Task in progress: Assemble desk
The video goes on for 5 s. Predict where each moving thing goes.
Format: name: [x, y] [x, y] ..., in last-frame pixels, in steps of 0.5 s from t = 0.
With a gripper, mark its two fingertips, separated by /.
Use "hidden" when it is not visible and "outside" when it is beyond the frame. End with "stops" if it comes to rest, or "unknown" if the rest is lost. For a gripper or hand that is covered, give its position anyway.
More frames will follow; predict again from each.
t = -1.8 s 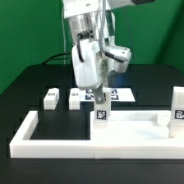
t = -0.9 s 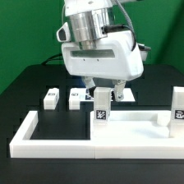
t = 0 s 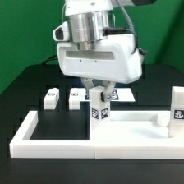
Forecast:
gripper: [94, 98]/[104, 100] [101, 97]/[101, 101] [105, 97]/[100, 102] [114, 84]/[107, 92] [122, 73]/[116, 81] [145, 79]/[143, 87] [143, 83]/[142, 92] [126, 99]/[127, 107] [130, 110]/[132, 120] [132, 112]/[134, 121] [133, 115]/[133, 117]

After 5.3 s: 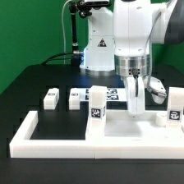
white square tabletop: [133, 127] [133, 126] [129, 124] [126, 121] [125, 119] [125, 118] [125, 117] [125, 119] [125, 120] [126, 120] [136, 122]
white tagged table leg: [97, 112] [98, 113] [103, 113] [123, 111] [140, 108] [149, 103] [158, 99] [160, 95] [159, 92] [158, 91] [163, 92]
white tagged table leg: [175, 114] [175, 113] [171, 106] [164, 96] [151, 91] [136, 88] [121, 85] [108, 87] [98, 89] [97, 89] [101, 91]
gripper: [133, 115]/[133, 117] [133, 115]/[133, 117] [119, 111]/[120, 112] [108, 111]/[110, 112] [102, 112]/[104, 112] [99, 115]/[101, 115] [95, 117]/[97, 116] [98, 119]/[100, 118] [119, 129]/[119, 128] [117, 128]/[117, 127] [134, 132]/[133, 131]

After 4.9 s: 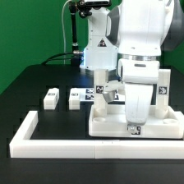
white square tabletop: [136, 121] [136, 124] [137, 126] [137, 127] stops
white tagged table leg: [163, 92] [165, 94] [167, 97] [167, 98] stops
white tagged table leg: [101, 91] [101, 94] [101, 96] [101, 97] stops
gripper: [132, 131]/[132, 130] [136, 138]/[136, 137] [136, 139]/[136, 138] [136, 144]/[134, 134] [136, 146]/[133, 132] [130, 131]/[129, 119] [125, 116]/[127, 106] [88, 98]/[99, 89] [81, 95]/[102, 90] [34, 85]/[63, 81] [31, 85]/[61, 85]

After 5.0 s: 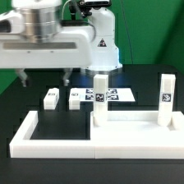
gripper: [31, 85]/[61, 85] [33, 87]/[55, 90] [41, 90]/[61, 91] [43, 87]/[64, 88] [49, 90]/[70, 91] [51, 90]/[71, 92] [59, 95]/[79, 97] [62, 98]/[82, 100] [62, 99]/[82, 101] [64, 98]/[82, 100] [68, 99]/[77, 100]

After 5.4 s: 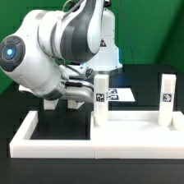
white tagged table leg: [77, 98] [84, 74] [95, 60] [113, 63] [128, 67] [147, 64] [160, 70] [181, 86] [176, 98] [177, 99] [179, 102]
gripper: [68, 99]/[77, 100] [66, 76]/[75, 76] [97, 53]/[107, 53] [114, 54]/[125, 56] [122, 51]/[134, 52] [141, 40]/[156, 40] [154, 46]/[168, 44] [179, 58]/outside [172, 71]/outside [171, 72]/outside [175, 76]/outside

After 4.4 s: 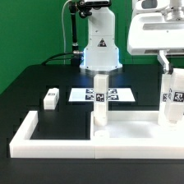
white tagged table leg: [177, 98] [178, 101] [182, 104] [182, 109] [181, 110] [180, 111] stops
gripper: [173, 72]/outside [173, 76]/outside [179, 79]/outside [181, 83]/outside [176, 85]/outside [176, 85]/outside [168, 85]/outside [167, 85]/outside [163, 84]/outside [163, 85]/outside [162, 88]/outside

